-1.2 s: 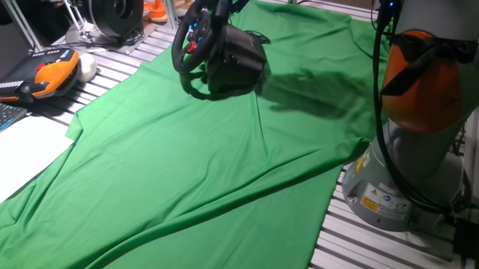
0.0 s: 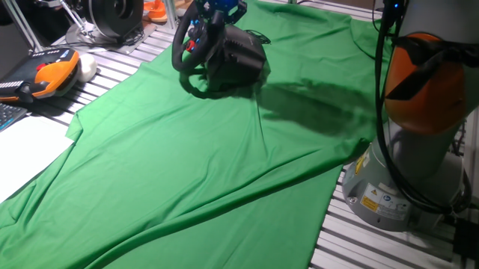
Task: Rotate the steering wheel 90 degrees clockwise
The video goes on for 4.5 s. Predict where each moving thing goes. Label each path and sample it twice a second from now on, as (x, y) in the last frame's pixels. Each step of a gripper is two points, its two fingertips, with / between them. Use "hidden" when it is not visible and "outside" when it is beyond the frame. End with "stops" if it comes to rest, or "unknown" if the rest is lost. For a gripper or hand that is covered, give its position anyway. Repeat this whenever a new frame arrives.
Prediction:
robot gripper: (213, 32)/(207, 22) (209, 38)/(204, 28) (206, 43)/(202, 32) (204, 46)/(200, 35) (201, 48)/(198, 38) (200, 48)/(197, 38) (200, 47)/(197, 36) (199, 45)/(197, 35) stops

